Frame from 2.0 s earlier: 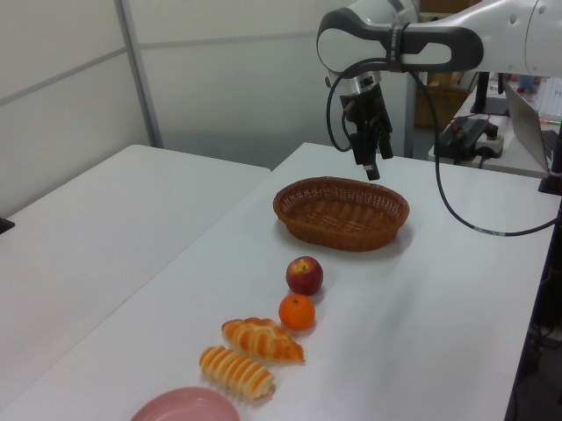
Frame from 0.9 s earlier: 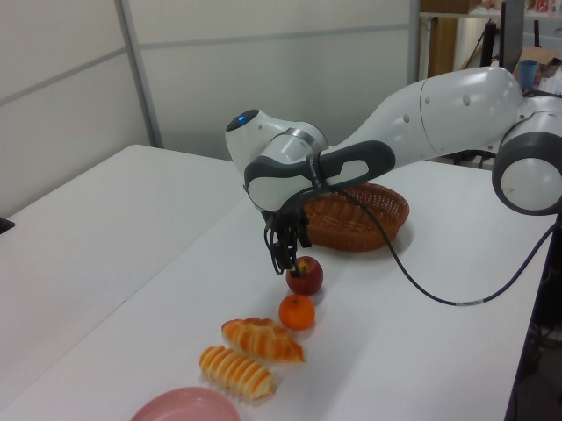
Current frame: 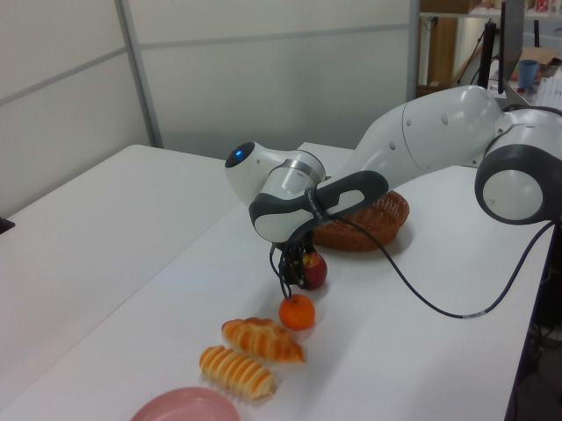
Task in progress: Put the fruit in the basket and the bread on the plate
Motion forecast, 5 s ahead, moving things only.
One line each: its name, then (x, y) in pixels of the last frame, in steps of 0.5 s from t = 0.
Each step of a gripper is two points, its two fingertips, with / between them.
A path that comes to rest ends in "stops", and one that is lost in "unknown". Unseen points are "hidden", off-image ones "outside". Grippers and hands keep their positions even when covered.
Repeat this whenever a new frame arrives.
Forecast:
red apple: (309, 271) (314, 224) (330, 187) (337, 207) (335, 211) (333, 214) hidden hidden hidden hidden (333, 214)
croissant: (263, 339) (263, 339) (263, 339) (263, 339) (263, 339) (263, 339) (263, 340) (260, 338) (243, 338) (205, 365) (163, 415)
gripper: (315, 257)/(307, 286) (324, 213)/(306, 234) (342, 179)/(321, 196) (351, 191)/(330, 208) (331, 187)/(310, 206) (271, 257)/(255, 284) (252, 313)/(240, 348) (252, 326)/(245, 350) (236, 310)/(232, 320) (188, 358)/(182, 369) (156, 407)/(151, 419)

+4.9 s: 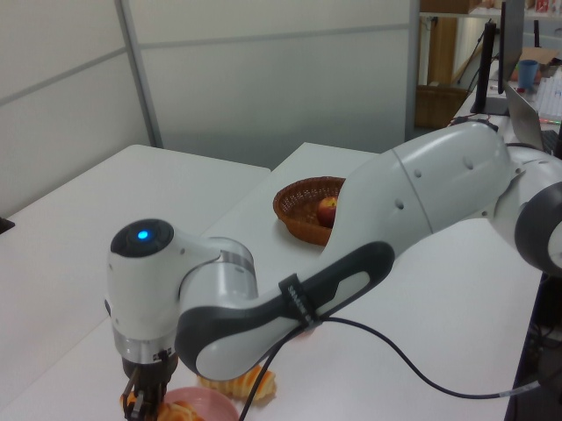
orange: (297, 312) (297, 312) (297, 312) (297, 312) (297, 312) (299, 308) (302, 259) (324, 215) (358, 203) (360, 220) (358, 225)
gripper: (156, 408)/(150, 419) (161, 377)/(143, 410) (220, 282)/(196, 316) (279, 283)/(267, 318) (298, 300)/(291, 336) (306, 290)/(299, 325) (307, 285)/(300, 314) (336, 193)/(319, 212) (371, 197)/(355, 217) (369, 193)/(350, 217) (295, 236)/(277, 263)

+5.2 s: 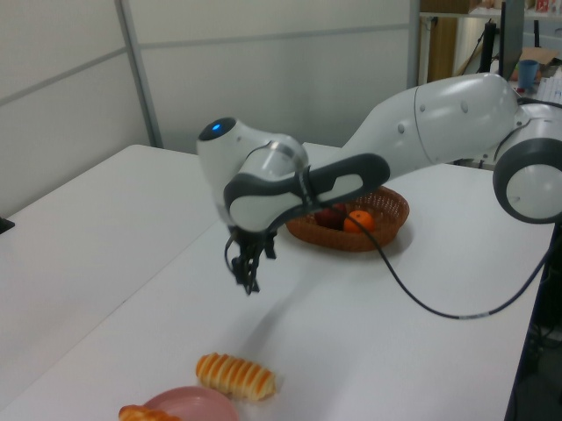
striped bread roll: (235, 376) (235, 376) (235, 379) (231, 377) (215, 365) (203, 373) (199, 399) stops
gripper: (274, 256)/(258, 287) (248, 314)/(238, 351) (244, 350)/(236, 391) (243, 370)/(239, 393) (223, 353)/(219, 365) (202, 385)/(200, 394) (200, 363)/(189, 398) (228, 277)/(209, 318) (294, 195)/(273, 219) (325, 184)/(302, 204) (331, 179)/(309, 198)

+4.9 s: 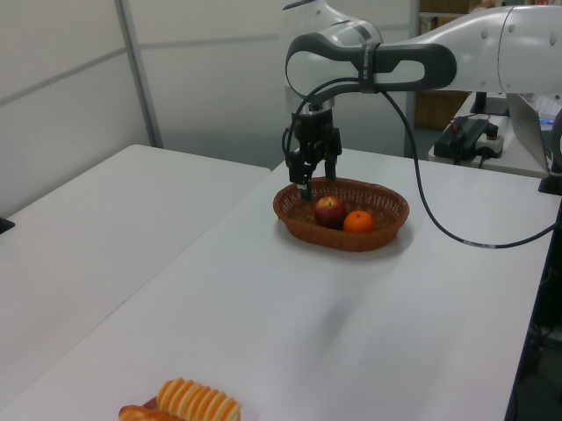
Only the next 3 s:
gripper: (331, 179)/(308, 198) (336, 173)/(313, 192) (345, 173)/(322, 191) (346, 173)/(323, 191) (346, 173)/(323, 191) (347, 172)/(324, 190) (349, 173)/(327, 192)

